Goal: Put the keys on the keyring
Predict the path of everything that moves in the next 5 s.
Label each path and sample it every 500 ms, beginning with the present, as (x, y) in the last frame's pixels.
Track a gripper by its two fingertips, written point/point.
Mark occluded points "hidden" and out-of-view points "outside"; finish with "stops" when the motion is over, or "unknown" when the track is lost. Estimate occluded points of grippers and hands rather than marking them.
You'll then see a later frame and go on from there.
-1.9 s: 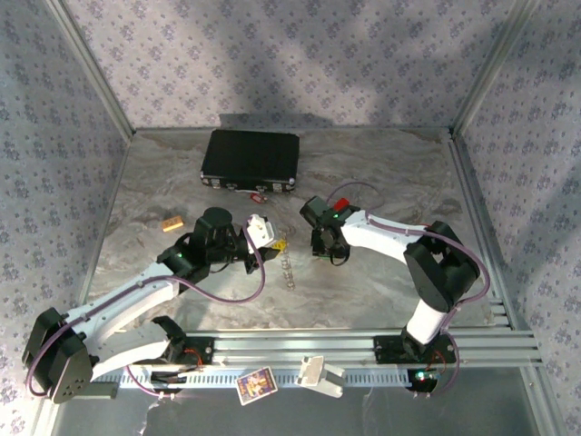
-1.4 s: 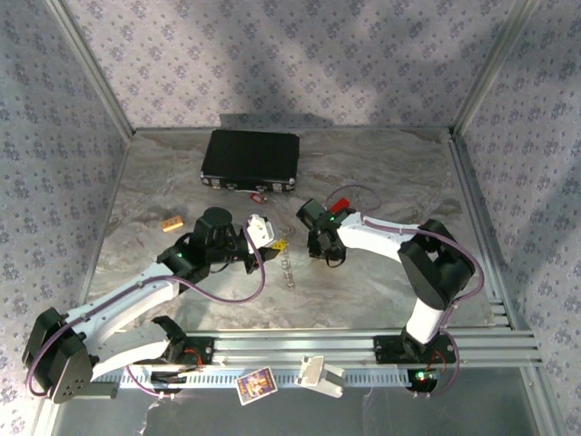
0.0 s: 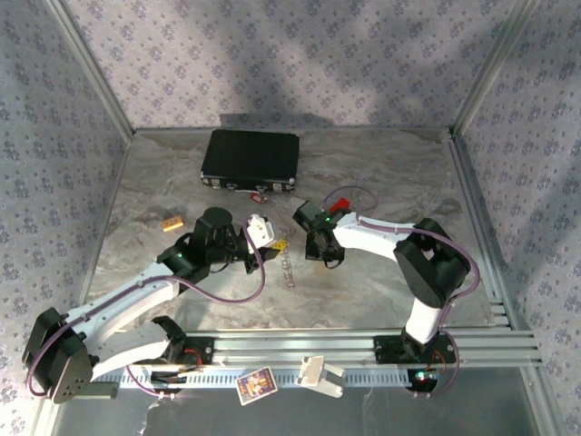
key with green tag: hidden hidden hidden hidden hidden hidden hidden (314, 240) (301, 248) (294, 249) (294, 248)
robot's right gripper: (322, 255)/(323, 255) (328, 257)/(328, 257) (327, 258)/(328, 258) (326, 259)/(329, 258) (327, 259)/(328, 259) (327, 247)/(327, 247) (320, 225)/(320, 225) (315, 232)/(315, 232) (299, 243)/(299, 243) (293, 241)/(293, 241) (293, 239)/(293, 239)

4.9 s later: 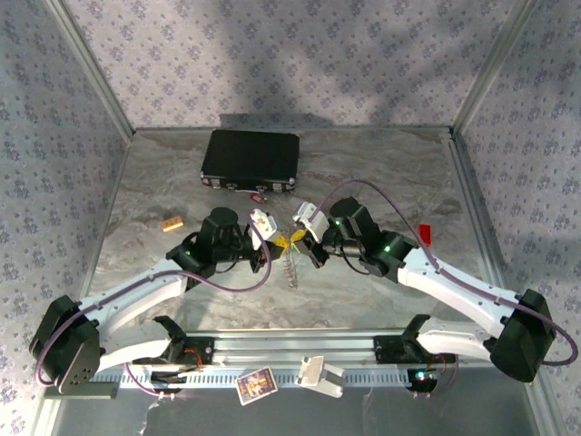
robot's right gripper: (293, 239)/(293, 239) (294, 242)/(294, 242) (293, 240)/(293, 240) (294, 238)/(294, 238) (295, 239)/(295, 239) (292, 244)/(294, 241) (300, 245)/(310, 230) (299, 253)/(305, 237) (296, 235)/(304, 229) (294, 248)/(300, 243) (294, 247)/(298, 244)

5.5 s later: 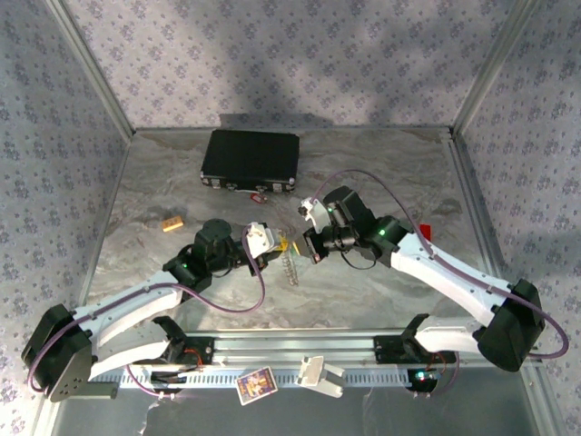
metal keyring holder with many rings: (290, 256) (285, 261) (291, 259) (298, 262) (302, 268) (301, 269) (298, 266) (295, 271) (297, 272) (302, 267) (306, 266)
key with green tag: (293, 250) (290, 257) (300, 253) (299, 258) (302, 259) (304, 262) (303, 260) (304, 264) (307, 263) stops
robot's left gripper: (287, 243)/(287, 244) (286, 248)/(286, 249) (291, 246)/(291, 247) (296, 250)/(296, 251) (301, 253)/(301, 254) (301, 255)/(301, 255) (298, 245)/(300, 257) (295, 254)/(296, 261) (297, 258)/(297, 259) (302, 254)/(302, 254) (304, 253)/(304, 253)
robot's right gripper: (295, 245)/(295, 245) (294, 250)/(294, 250) (306, 254)/(313, 241) (307, 253)/(311, 241) (304, 255)/(307, 245) (303, 255)/(305, 249) (304, 253)/(304, 253) (300, 256)/(300, 256) (301, 259)/(303, 245) (312, 252)/(315, 240) (307, 258)/(308, 249)

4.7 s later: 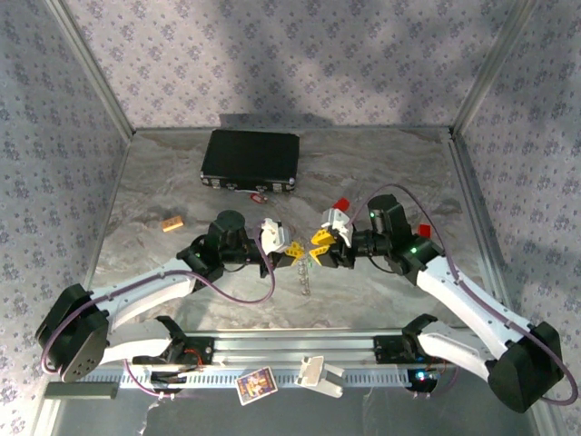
robot's right gripper: (310, 252)/(312, 242) (307, 256)/(307, 252) (308, 254)/(308, 254) (310, 253)/(310, 246) (314, 255)/(317, 244) (311, 249)/(313, 243) (313, 246)/(313, 246) (311, 249)/(312, 248) (313, 254)/(316, 243) (308, 252)/(309, 245) (308, 249)/(308, 249)

